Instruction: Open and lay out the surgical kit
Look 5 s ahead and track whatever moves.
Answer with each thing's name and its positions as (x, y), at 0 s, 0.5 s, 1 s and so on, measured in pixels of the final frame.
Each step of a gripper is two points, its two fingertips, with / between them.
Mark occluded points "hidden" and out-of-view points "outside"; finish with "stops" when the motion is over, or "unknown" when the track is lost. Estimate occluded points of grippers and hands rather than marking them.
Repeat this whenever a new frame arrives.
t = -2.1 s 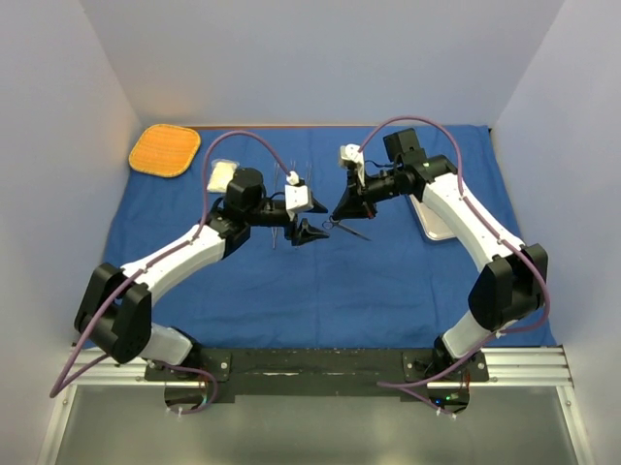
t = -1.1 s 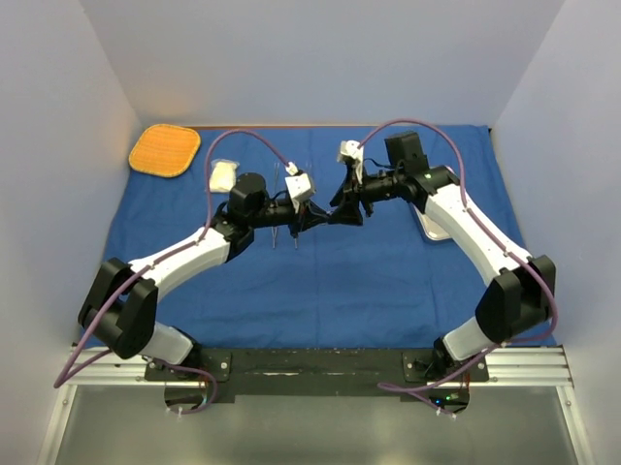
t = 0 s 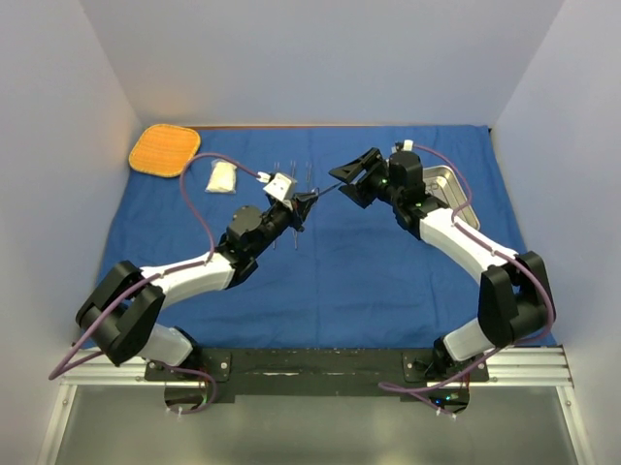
steel surgical scissors: (323, 192) (323, 190) (325, 193) (342, 201) (345, 222) (347, 227) stops
robot's left gripper: (316, 195)/(316, 195) (316, 193)/(316, 193) (298, 199)/(317, 211) (245, 203)/(275, 208) (229, 212)/(260, 214) (228, 213)/(259, 215) (230, 213)/(261, 216) (231, 213)/(261, 216) (233, 215)/(263, 218) (231, 215)/(262, 217) (207, 219)/(240, 214)
robot's right gripper: (331, 172)/(340, 187) (328, 181)/(329, 183) (331, 182)/(331, 182) (341, 184)/(342, 184) (343, 216)/(343, 216) (345, 220)/(346, 220) (342, 222)/(346, 221) (343, 221)/(345, 221) (337, 218)/(349, 219) (312, 216)/(336, 212) (300, 237)/(327, 222)

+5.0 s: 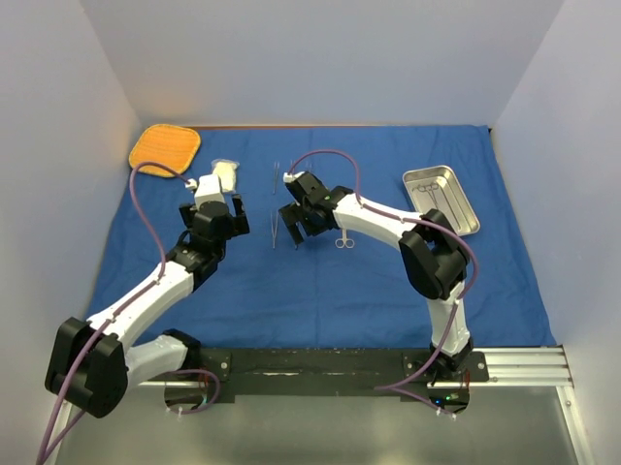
robot's right gripper: (300, 237)/(327, 222) (302, 246)/(327, 230) (300, 244)/(325, 228) (298, 246)/(323, 229) (305, 234)/(332, 218) (403, 177)/(431, 178) (436, 197)/(451, 199) (438, 207)/(448, 207) (434, 206)/(442, 206) (435, 207)/(435, 207) (436, 212)/(436, 212)

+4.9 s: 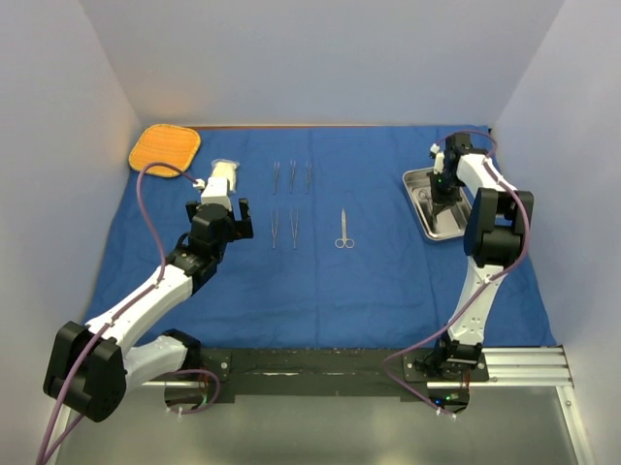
steel ring-handled forceps: (432, 201) (411, 195) (376, 195) (344, 254) (344, 254) (344, 254) (343, 254) (342, 253) (341, 252) (334, 250) (326, 249)
robot's left gripper: (213, 218)/(246, 217) (215, 218)/(248, 217) (258, 198)/(286, 208) (292, 197)/(312, 209) (272, 203)/(298, 212) (262, 208)/(289, 216) (260, 211)/(288, 218) (260, 211)/(288, 218) (269, 213)/(294, 223) (280, 217)/(302, 227) (302, 227)/(315, 236)
robot's right gripper: (436, 212)/(436, 212) (437, 205)/(437, 205) (384, 207)/(384, 207) (355, 231)/(355, 231) (343, 249)/(348, 245) (340, 255)/(347, 250) (338, 253)/(344, 249) (341, 251)/(341, 251) (340, 247)/(340, 247) (335, 246)/(335, 246) (326, 245)/(326, 245)

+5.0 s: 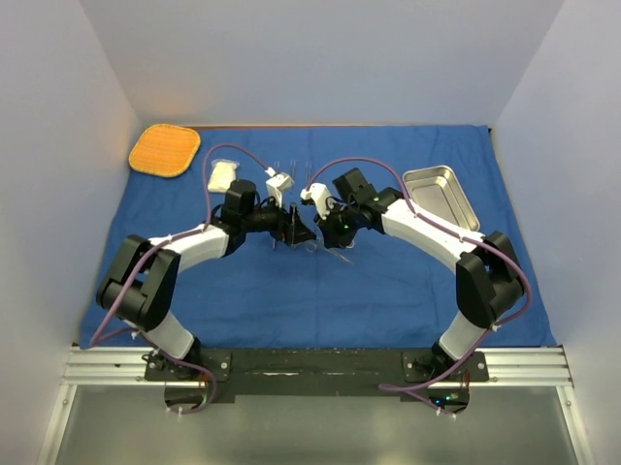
steel ring-handled forceps: (326, 249) (324, 269) (324, 269) (324, 269) (324, 269) (324, 269) (324, 269) (325, 269) (325, 269) (319, 249) (321, 223)
robot's left gripper: (302, 227)/(315, 236) (318, 232)/(318, 232) (311, 229)/(317, 235) (327, 242)/(333, 252) (325, 258)/(328, 265) (321, 268)/(323, 272) (323, 271)/(323, 271) (321, 269)/(323, 273) (322, 271)/(322, 271) (317, 256)/(317, 256) (318, 225)/(318, 225)
robot's right gripper: (326, 245)/(326, 245) (321, 246)/(321, 246) (337, 242)/(350, 233) (380, 232)/(408, 234) (382, 235)/(411, 237) (385, 234)/(413, 236) (384, 234)/(412, 237) (384, 233)/(412, 235) (386, 232)/(415, 235) (389, 220)/(418, 222) (380, 218)/(406, 220)

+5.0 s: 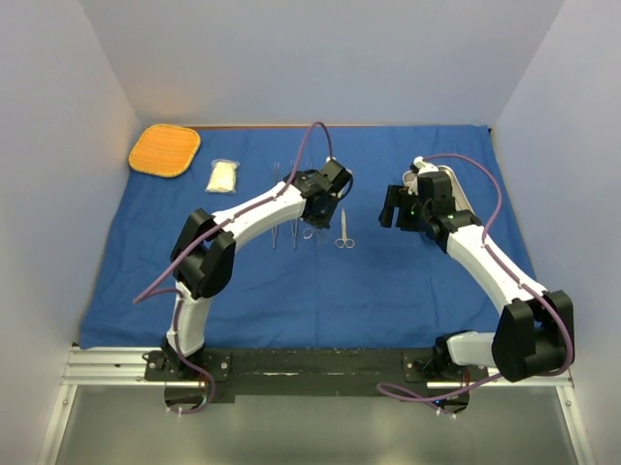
steel ring-handled forceps: (321, 223) (324, 207) (323, 206) (322, 206) (329, 210) (361, 217) (368, 225) (368, 229) stops
robot's left gripper: (318, 225)/(318, 225) (323, 210)/(323, 210) (322, 209)/(322, 209) (322, 210)/(322, 210) (316, 209)/(327, 211) (261, 189)/(293, 192) (235, 191)/(270, 195) (233, 189)/(269, 193) (233, 189)/(269, 193) (233, 191)/(268, 194) (223, 188)/(259, 190)
robot's right gripper: (380, 218)/(406, 220) (340, 229)/(357, 232) (332, 220)/(342, 222) (332, 221)/(334, 221) (337, 223)/(337, 223) (386, 220)/(386, 220) (378, 233)/(378, 233) (379, 240)/(379, 240) (380, 242)/(380, 242) (380, 242)/(384, 243) (394, 217)/(420, 220)

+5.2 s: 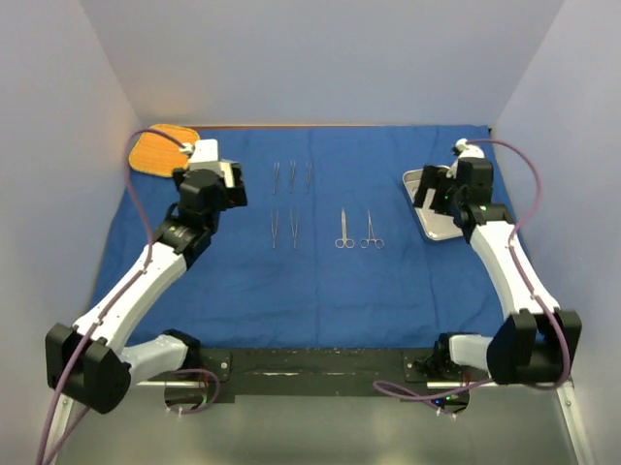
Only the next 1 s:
robot's left gripper: (201, 186)/(238, 183) (130, 196)/(174, 183) (63, 239)/(112, 217)
robot's right gripper: (416, 197)/(449, 203) (479, 197)/(520, 215) (498, 228)/(541, 248)

